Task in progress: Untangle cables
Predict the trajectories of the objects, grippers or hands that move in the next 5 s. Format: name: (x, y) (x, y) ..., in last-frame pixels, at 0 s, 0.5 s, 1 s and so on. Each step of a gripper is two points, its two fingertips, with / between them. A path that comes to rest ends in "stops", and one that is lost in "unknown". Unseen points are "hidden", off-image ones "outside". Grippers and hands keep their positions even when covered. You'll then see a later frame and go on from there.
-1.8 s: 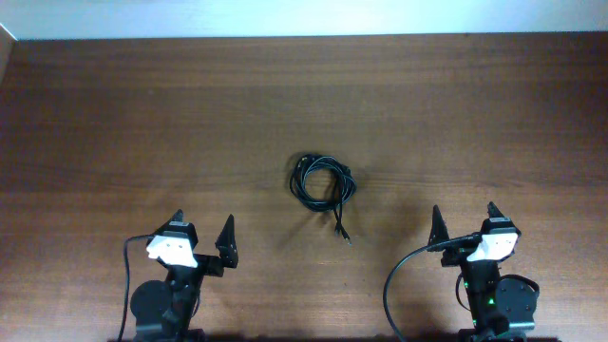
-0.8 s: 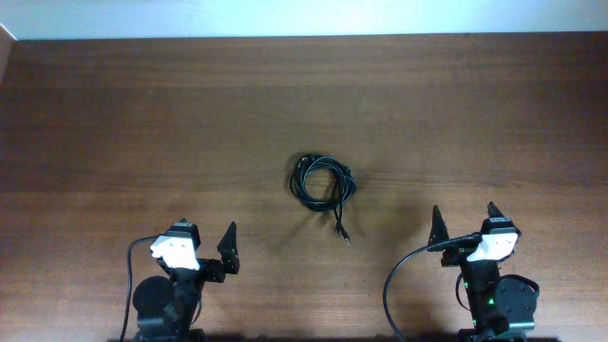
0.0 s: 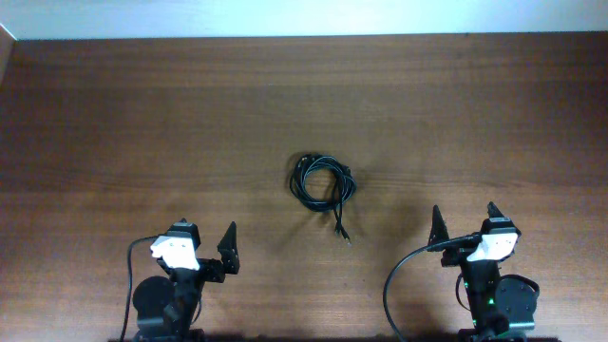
black cable: (323, 185) (323, 185) (323, 185) (323, 185) (323, 185) (301, 180) (295, 199) (295, 200) (298, 190) (301, 180) (321, 193)
black cable: (323, 183) (323, 183) (323, 183) (323, 183) (323, 183) (301, 178) (295, 196) (294, 197) (297, 187) (301, 177) (321, 189)
black cable: (324, 187) (324, 187) (324, 187) (324, 187) (324, 187) (302, 181) (296, 200) (296, 202) (299, 192) (302, 182) (321, 196)
robot's left gripper: (187, 222)/(233, 224) (184, 220)/(231, 224) (231, 175)/(266, 194) (249, 165)/(294, 161) (270, 176)/(303, 166) (275, 156)/(279, 155) (275, 185)/(281, 184) (237, 213)/(238, 213) (256, 193)/(257, 192) (269, 179)/(270, 179) (281, 187)/(281, 187)
robot's right gripper: (437, 206)/(487, 203) (437, 206)/(487, 203) (437, 206)/(487, 203) (437, 206)/(487, 203) (437, 206)/(487, 203) (437, 206)/(488, 203) (437, 206)/(488, 203) (437, 206)/(488, 203) (437, 206)/(488, 203) (391, 242)/(396, 237) (390, 238)/(408, 237)

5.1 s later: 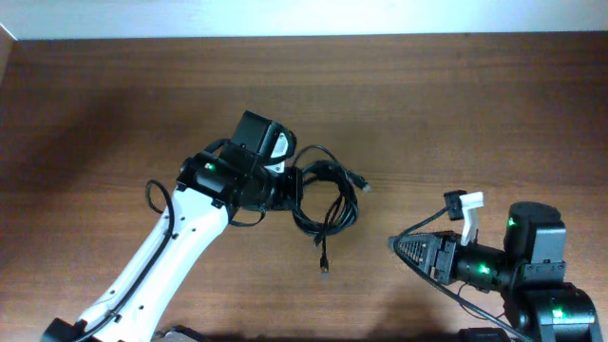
black cable: (326, 197) (341, 190) (339, 194) (317, 183) (310, 198) (308, 207) (307, 208) (302, 206) (320, 178) (325, 167) (332, 167)
black cable: (326, 193) (341, 183) (339, 189) (316, 180) (308, 196) (306, 206) (305, 206) (301, 205) (319, 179) (324, 169) (330, 169)
black cable: (326, 200) (341, 193) (339, 198) (318, 185) (311, 199) (309, 208) (308, 209) (304, 207) (322, 181) (328, 169) (335, 169)
robot's left gripper: (297, 194)/(298, 194) (317, 182)/(318, 182) (313, 188)/(314, 188) (319, 193)/(320, 193) (254, 211)/(296, 185) (264, 220)/(290, 199) (258, 204)/(285, 191) (272, 207)/(272, 207) (285, 186)/(285, 186) (302, 183)/(302, 183) (305, 165)/(305, 165)
robot's right gripper: (389, 242)/(401, 240) (362, 223)/(369, 218) (372, 206)/(391, 196) (374, 243)/(374, 243) (384, 272)/(397, 258) (381, 275)/(400, 254) (382, 272)/(401, 252) (382, 272)/(402, 252) (357, 230)/(381, 242) (335, 193)/(359, 202) (330, 170)/(345, 198)

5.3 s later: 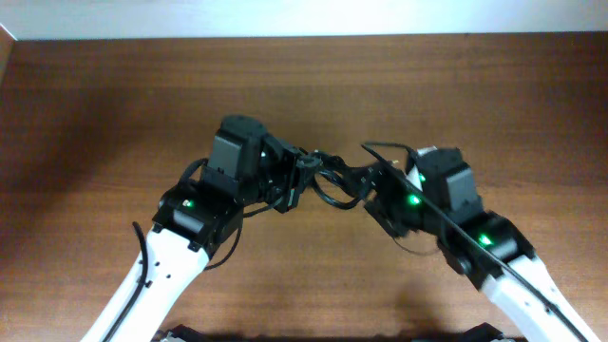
black cable: (337, 176) (343, 150) (340, 151) (321, 174) (314, 194) (327, 194) (346, 211) (351, 209) (328, 205) (332, 208) (338, 209)
black cable: (335, 178) (344, 155) (368, 164) (360, 187) (312, 193) (327, 195) (348, 216) (353, 225) (347, 237) (347, 238) (357, 234)
black cable: (339, 178) (348, 153) (372, 163) (363, 190) (317, 197) (331, 198) (348, 217) (351, 228) (346, 241) (347, 242) (357, 239)
robot's left gripper: (317, 163)/(317, 163) (318, 155)/(318, 155) (334, 143)/(334, 143) (303, 163)/(306, 163) (292, 219)/(313, 213) (335, 188)/(335, 188) (355, 201)/(355, 200) (285, 187)/(305, 175) (270, 203)/(312, 188) (307, 195)/(329, 201) (314, 206)/(344, 218)
robot's right gripper: (345, 178)/(364, 203) (336, 173)/(354, 200) (368, 192)/(368, 193) (436, 218)/(461, 228) (429, 236)/(460, 249) (387, 235)/(404, 248) (353, 192)/(355, 191) (367, 212)/(367, 212) (359, 227)/(401, 229) (403, 238)/(449, 239) (403, 239)/(449, 241)

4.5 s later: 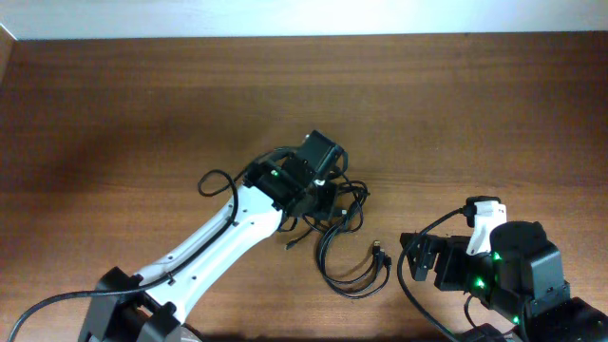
black cable: (332, 208) (338, 209) (345, 204) (352, 194) (353, 203) (340, 193) (324, 177) (280, 167) (230, 157) (183, 150) (150, 140)
black cable: (347, 238) (357, 234) (366, 226) (374, 217) (374, 223) (355, 205) (331, 181) (346, 185) (371, 196) (390, 204) (382, 198)
black cable: (347, 242) (357, 239) (366, 231) (374, 223) (374, 229) (355, 210) (331, 185) (343, 198) (365, 220) (383, 238) (383, 238)
robot's left gripper: (307, 195)/(329, 201) (314, 206)/(344, 218) (337, 202)/(337, 202) (350, 181)/(350, 181) (355, 188)/(355, 188) (366, 188)/(366, 188) (248, 158)/(248, 158) (374, 164)/(374, 164) (186, 44)/(186, 44) (157, 132)/(157, 132) (51, 55)/(51, 55)
robot's right gripper: (403, 238)/(449, 239) (403, 239)/(449, 241) (404, 243)/(450, 246) (372, 203)/(398, 202) (390, 200)/(409, 195) (384, 196)/(385, 196) (524, 228)/(529, 228) (394, 218)/(426, 214) (411, 170)/(451, 185) (429, 205)/(470, 204) (426, 219)/(466, 221)

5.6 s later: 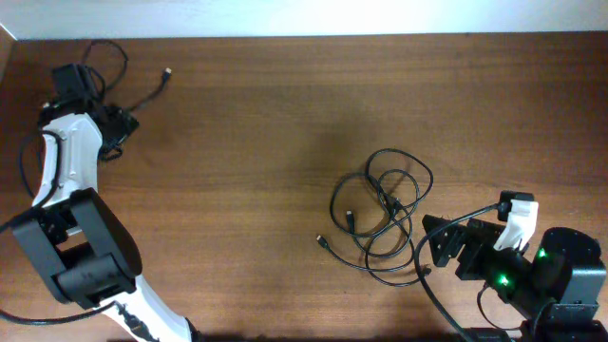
black cable: (382, 198) (382, 198) (382, 198) (382, 198) (382, 198) (381, 198) (391, 199) (391, 201) (357, 193) (300, 165) (266, 175)
black cable: (383, 238) (383, 238) (383, 238) (383, 238) (383, 238) (384, 238) (390, 244) (385, 248) (356, 236) (319, 212) (412, 180)
robot's left gripper: (91, 159)/(123, 127) (241, 200)/(282, 189) (233, 225)/(277, 216) (327, 240)/(358, 231) (309, 262)/(349, 257) (314, 262)/(354, 260) (330, 245)/(366, 248) (352, 168)/(376, 182) (303, 160)/(303, 160) (263, 147)/(263, 147) (196, 165)/(196, 165)
robot's right gripper: (426, 218)/(466, 221) (426, 218)/(466, 221) (426, 218)/(466, 221) (426, 218)/(466, 221) (427, 214)/(468, 216) (421, 183)/(436, 193) (429, 119)/(429, 119) (397, 191)/(397, 191) (417, 194)/(451, 203) (308, 205)/(332, 192) (511, 161)/(511, 161)

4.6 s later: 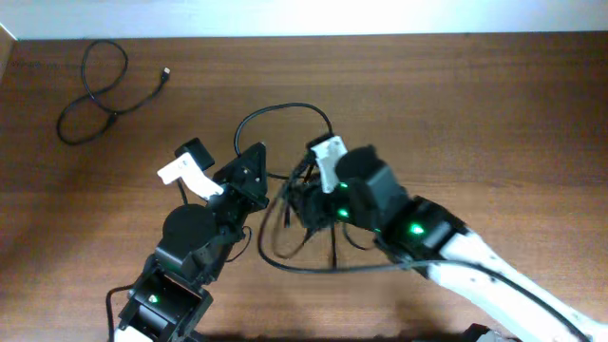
black cable: (290, 160) (260, 179) (287, 170) (344, 174) (223, 136) (138, 190) (92, 237) (85, 228) (89, 225) stops
black cable: (312, 209) (437, 173) (365, 203) (395, 196) (389, 219) (385, 226) stops
robot's left gripper: (260, 146)/(260, 146) (173, 168)/(173, 168) (243, 156)/(243, 156) (305, 183)/(305, 183) (197, 123)/(197, 123) (93, 146)/(93, 146) (9, 209)/(9, 209) (30, 215)/(58, 170) (214, 130)/(261, 124) (282, 164)/(332, 179) (283, 175)/(332, 190)
robot's right gripper: (284, 193)/(308, 179) (559, 174)/(559, 174) (417, 154)/(441, 151) (391, 123)/(442, 122) (429, 135)/(473, 136) (397, 191)/(437, 188) (394, 200)/(432, 200) (394, 200)/(432, 200) (417, 205)/(461, 205) (457, 252)/(515, 242) (457, 252)/(515, 242)

